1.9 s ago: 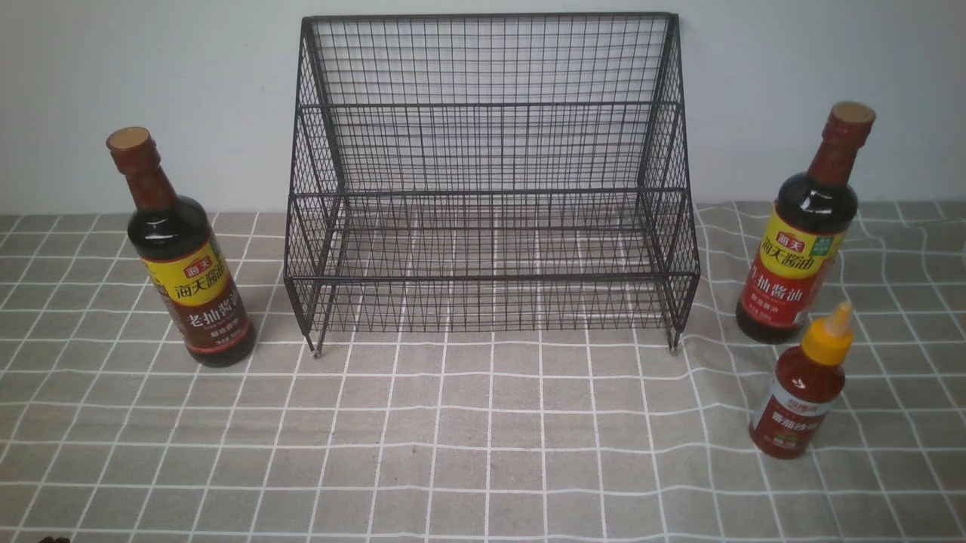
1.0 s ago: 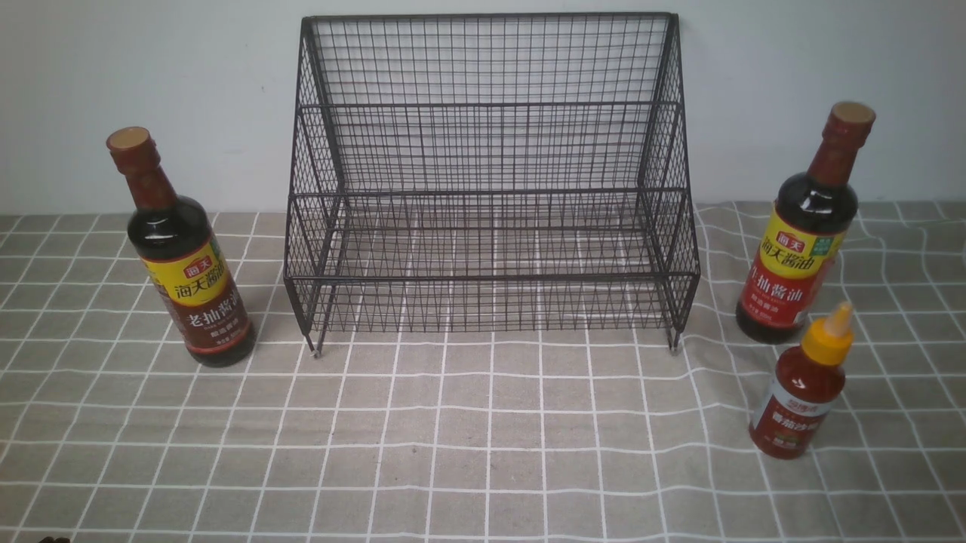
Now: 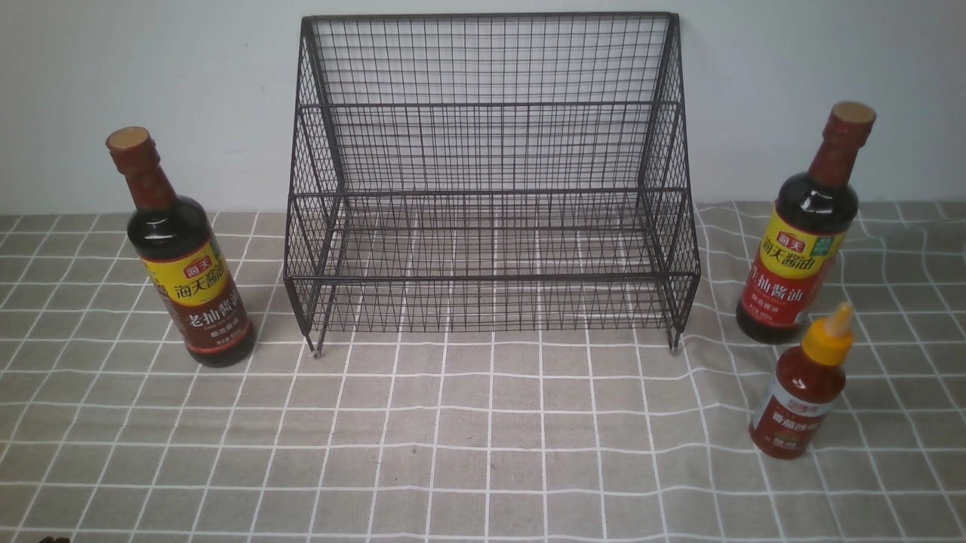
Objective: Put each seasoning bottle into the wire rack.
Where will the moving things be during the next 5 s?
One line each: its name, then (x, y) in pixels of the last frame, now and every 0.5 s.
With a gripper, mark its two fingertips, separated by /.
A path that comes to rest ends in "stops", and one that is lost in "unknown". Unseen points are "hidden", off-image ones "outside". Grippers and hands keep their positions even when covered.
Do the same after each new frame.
soy sauce bottle with red label: (801, 232) (801, 232) (801, 232) (797, 229) (846, 124) (728, 26) (632, 61) (624, 142) (619, 157) stops
robot's right gripper: outside (924, 71)/outside (795, 130)/(872, 129) (798, 164)/(833, 161) outside outside outside (599, 76)/(630, 67) (601, 73)/(655, 59) outside (850, 304)/(884, 294)

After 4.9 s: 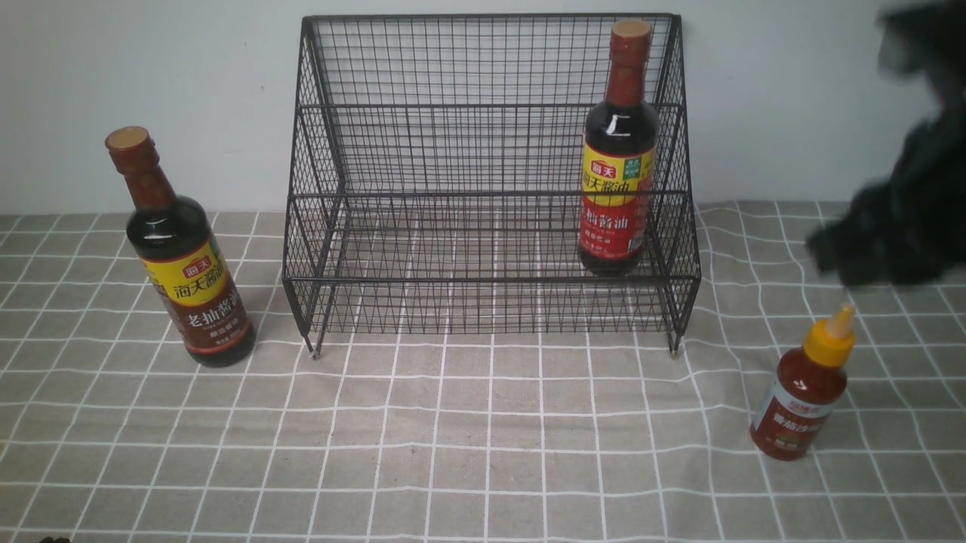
red squeeze bottle with yellow cap: (801, 388) (801, 388) (802, 384) (792, 362) (735, 322) (678, 283) (631, 253) (626, 253) stops
robot's right gripper: (851, 269)/(876, 262) (815, 320)/(890, 311) (786, 359)/(841, 350) (791, 284)/(832, 278) (693, 107)/(735, 100) (630, 160)/(666, 152) (616, 217)/(650, 208) (647, 158)/(700, 143) outside outside outside

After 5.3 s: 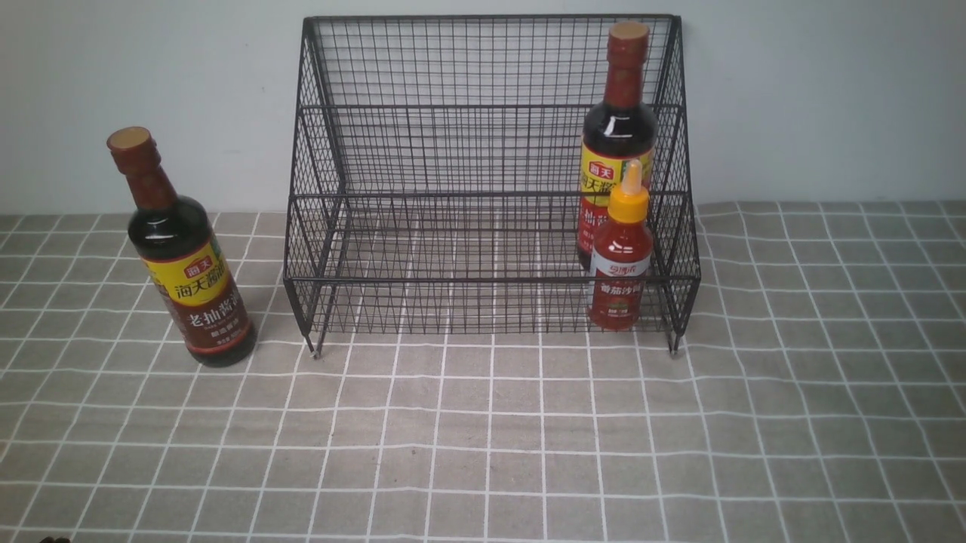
soy sauce bottle with brown label: (183, 256) (183, 256) (183, 256) (183, 256) (183, 256) (183, 256) (183, 256) (183, 256) (183, 257) (171, 218) (156, 143)
robot's left gripper: outside outside outside outside outside outside outside/(42, 174) (53, 118)/(142, 104) (118, 145)/(189, 138) (152, 150)/(186, 149) outside

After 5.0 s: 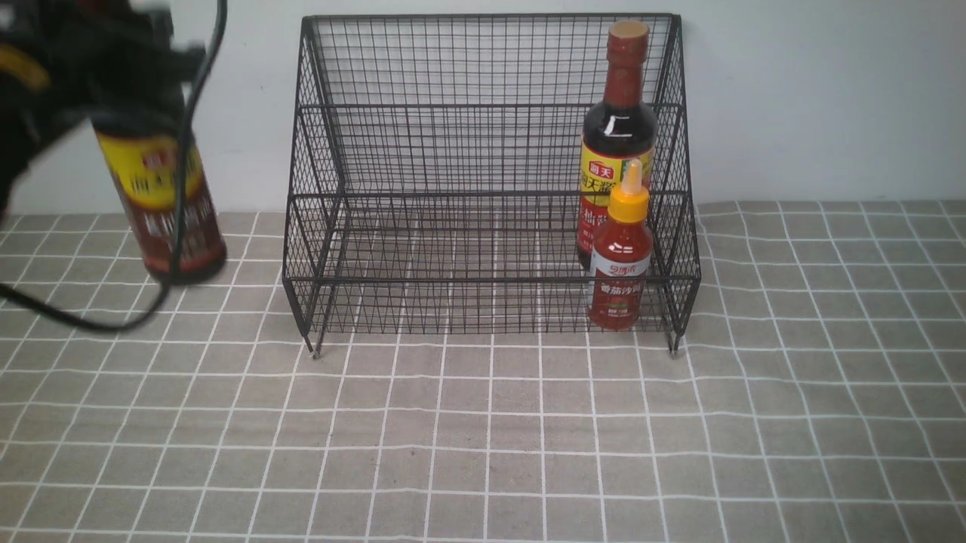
soy sauce bottle with brown label: (149, 154) (245, 19) (340, 73) (368, 106) (372, 131) (376, 156) stops
robot's left gripper: (131, 5)/(171, 8) outside outside (392, 23)/(423, 30) (398, 72)/(430, 80) (359, 2)/(413, 14) (266, 69)/(271, 70) (149, 275)/(149, 275) (22, 394)/(22, 394) (16, 492)/(16, 492) outside

